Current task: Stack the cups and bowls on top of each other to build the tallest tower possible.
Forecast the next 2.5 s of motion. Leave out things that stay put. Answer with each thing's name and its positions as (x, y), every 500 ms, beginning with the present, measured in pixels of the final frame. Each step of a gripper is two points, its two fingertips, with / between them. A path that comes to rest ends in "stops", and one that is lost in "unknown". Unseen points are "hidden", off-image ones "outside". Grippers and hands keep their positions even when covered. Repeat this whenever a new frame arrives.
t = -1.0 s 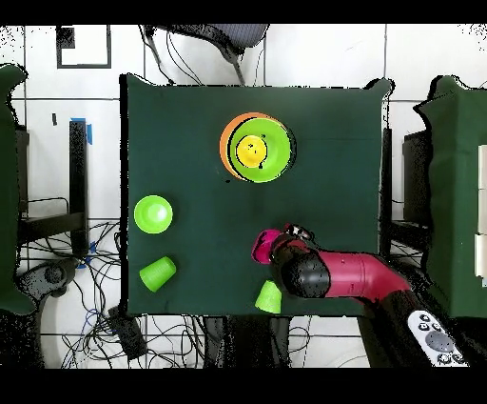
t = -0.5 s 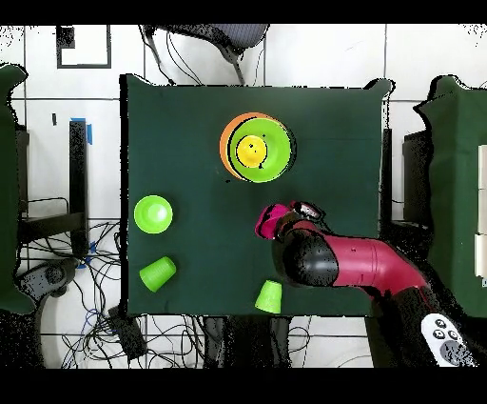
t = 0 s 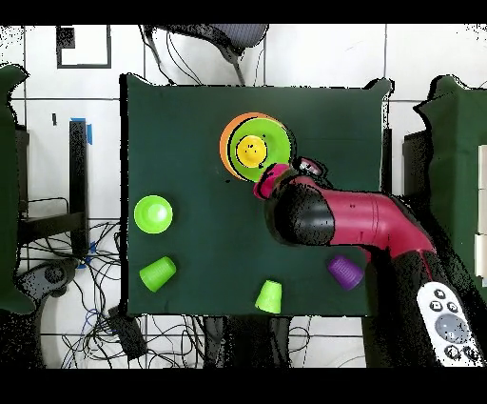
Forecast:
pink bowl: (273, 182) (282, 160) (297, 156) (298, 162) (273, 176) (266, 179)
purple cup: (345, 273) (338, 279) (327, 286) (317, 292) (321, 290) (326, 287)
gripper: (293, 172)/(293, 172) (301, 147)/(301, 147) (329, 145)/(329, 145) (319, 152)/(319, 152) (294, 160)/(294, 160) (290, 171)/(290, 171)

